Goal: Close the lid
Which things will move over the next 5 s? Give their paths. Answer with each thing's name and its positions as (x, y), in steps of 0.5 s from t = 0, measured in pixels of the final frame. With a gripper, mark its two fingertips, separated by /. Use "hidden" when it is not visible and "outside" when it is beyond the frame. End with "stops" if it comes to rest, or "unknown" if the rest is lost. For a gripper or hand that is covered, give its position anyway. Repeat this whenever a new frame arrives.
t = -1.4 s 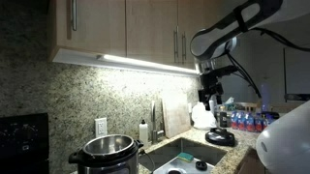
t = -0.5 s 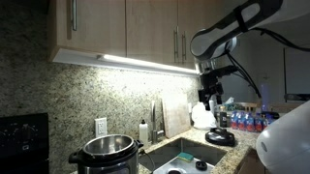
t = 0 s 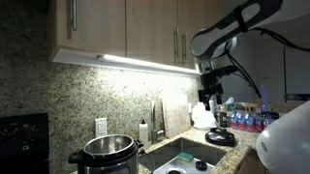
gripper: (220, 104)/(209, 110) (215, 111)/(205, 117) (217, 115)/(208, 122) (219, 111)/(209, 118) (208, 108)/(200, 116) (206, 100)/(199, 109) (214, 105)/(208, 114) (223, 110)/(217, 119) (225, 115)/(218, 124) (221, 116)/(216, 125) (221, 120)/(215, 129)

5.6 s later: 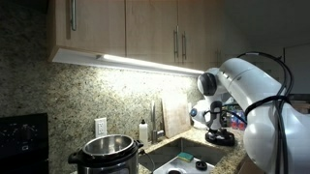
black pressure cooker lid: (220, 138) (221, 137) (224, 137) (227, 137) (228, 135) (227, 134) (227, 132) (224, 124) (220, 120) (218, 120) (216, 121)
gripper: (221, 122)/(216, 131) (225, 120)/(219, 129) (230, 120)/(226, 129) (232, 122)/(230, 129) (232, 126)/(231, 129) (231, 126)/(231, 126) (230, 123)/(230, 124) (227, 114)/(227, 115) (221, 112)/(221, 112) (220, 112)/(220, 112) (217, 111)/(217, 112)

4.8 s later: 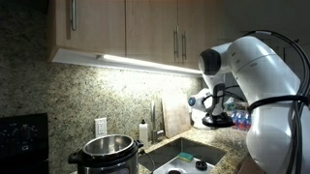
black pressure cooker lid: (218, 120) (214, 123) (207, 124) (199, 125) (195, 127) (191, 130) (187, 132) (187, 134) (186, 138) (180, 141) (175, 139)
gripper: (219, 111)/(218, 112) (214, 113)/(214, 114) (207, 115)/(207, 116) (199, 115)/(199, 116) (192, 115)/(192, 116) (188, 117)/(188, 118) (185, 118)/(185, 119) (186, 119)/(186, 121) (187, 123)/(187, 124) (175, 127)/(175, 129) (162, 122)/(162, 124)

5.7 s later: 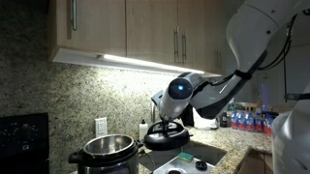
black pressure cooker lid: (167, 137) (175, 134) (172, 132) (156, 132) (142, 141) (127, 146) (113, 145) (109, 143) stops
gripper: (163, 122)/(163, 123) (174, 120)/(174, 122) (173, 119)/(172, 120) (157, 116)/(157, 117) (143, 123)/(142, 124) (129, 123)/(129, 125) (113, 124)/(113, 126) (108, 123)/(108, 125) stops

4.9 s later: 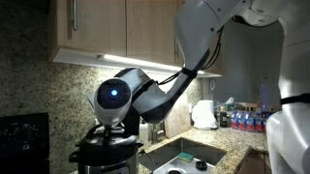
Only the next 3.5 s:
gripper: (109, 123)/(109, 125) (111, 119)/(110, 124) (114, 112)/(110, 125) (108, 110)/(104, 129) (102, 112)/(97, 133) (104, 98)/(98, 117) (118, 107)/(113, 124) (142, 86)/(135, 97)

